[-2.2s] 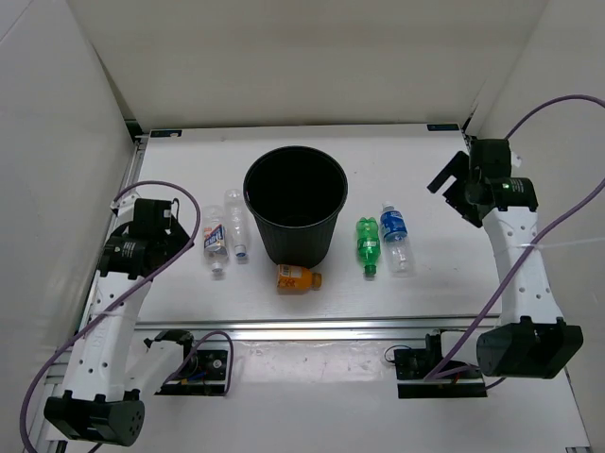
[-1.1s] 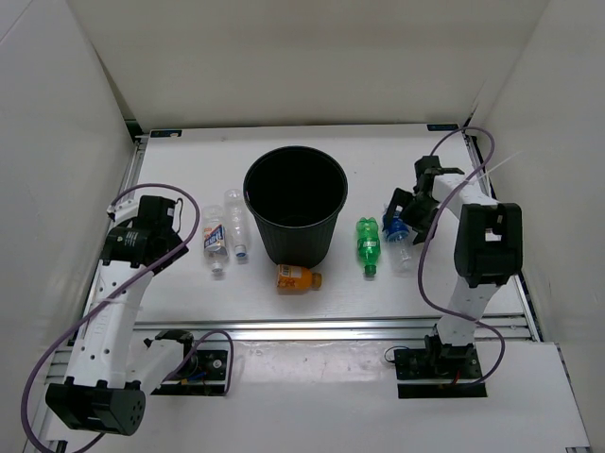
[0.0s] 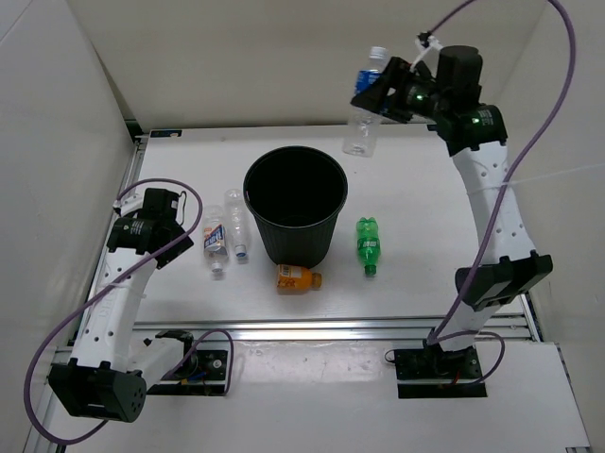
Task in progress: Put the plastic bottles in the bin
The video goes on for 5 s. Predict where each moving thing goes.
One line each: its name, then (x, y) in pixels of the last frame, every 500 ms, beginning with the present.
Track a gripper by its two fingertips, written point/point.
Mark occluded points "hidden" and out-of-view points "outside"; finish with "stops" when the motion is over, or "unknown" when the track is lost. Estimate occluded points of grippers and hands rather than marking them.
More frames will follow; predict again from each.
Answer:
clear bottle with blue label: (367, 103) (313, 154) (289, 218) stops
green bottle: (368, 245) (368, 245) (368, 245) (368, 246) (374, 239) (370, 182) (339, 170) (313, 223) stops
clear bottle with blue, white and orange label: (215, 240) (215, 240) (215, 240) (215, 240) (215, 240) (215, 240) (215, 240) (215, 240) (215, 240) (215, 241) (210, 198)
robot's left gripper: (147, 271)/(177, 250) (149, 270)/(180, 249) (154, 267)/(184, 246) (158, 268)/(188, 247) (158, 268)/(188, 248) (161, 271)/(191, 250) (166, 270)/(196, 251) (177, 269)/(206, 249) (196, 232)/(223, 215) (199, 242)/(224, 226) (208, 239)/(221, 229)
robot's right gripper: (353, 100)/(370, 107) (301, 137)/(328, 138) (381, 153)/(411, 166) (363, 209)/(391, 219) (364, 237)/(382, 242) (378, 140)/(400, 148) (310, 134)/(346, 133) (367, 153)/(401, 166) (371, 181)/(399, 199) stops

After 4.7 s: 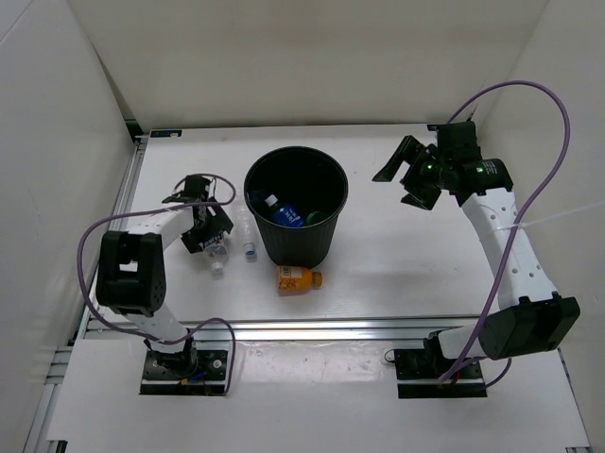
clear bottle with blue, white and orange label: (215, 242) (207, 166) (264, 143) (301, 198) (303, 210) stops
clear unlabelled bottle: (245, 225) (246, 223) (246, 222) (237, 220) (234, 218) (236, 220) (239, 223) (222, 184) (267, 134) (283, 154) (299, 174)
robot's left gripper: (202, 248)/(227, 233) (200, 210)/(214, 200) (251, 109)/(268, 102) (242, 151)/(276, 145) (206, 199)/(235, 190) (223, 215)/(250, 206) (236, 225)/(251, 218) (205, 179)/(223, 169) (262, 125)/(284, 119) (208, 170)/(244, 159) (142, 230)/(174, 207)
robot's right gripper: (375, 178)/(401, 198) (373, 179)/(399, 199) (370, 178)/(396, 198) (369, 182)/(394, 201) (366, 184)/(390, 204) (362, 171)/(386, 190) (364, 170)/(388, 190) (362, 170)/(384, 191) (363, 180)/(386, 200) (365, 186)/(390, 203) (310, 236)/(335, 212)

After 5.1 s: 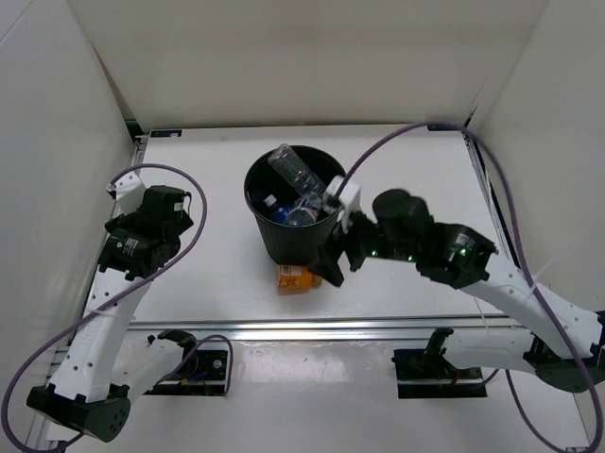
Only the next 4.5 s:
clear unlabelled bottle: (301, 176) (301, 176) (301, 176) (301, 173) (302, 170) (302, 170) hidden (303, 170) (308, 170) (319, 170)
small orange bottle: (298, 277) (298, 277) (298, 277) (297, 271) hidden hidden (276, 162) (287, 159) (271, 196) (276, 205)
robot's left gripper: (140, 240)/(172, 218) (134, 256)/(167, 233) (135, 272)/(169, 250) (136, 278)/(170, 256) (137, 282)/(170, 260) (138, 282)/(170, 259) (136, 282)/(167, 258) (139, 286)/(171, 262) (146, 275)/(177, 252) (168, 256)/(198, 235)
robot's right gripper: (307, 265)/(327, 235) (305, 316)/(316, 281) (284, 304)/(295, 273) (279, 282)/(293, 254) (293, 281)/(309, 257) (289, 291)/(300, 276) (248, 274)/(262, 256) (280, 175)/(299, 164) (323, 151)/(358, 148) (362, 177)/(386, 191)

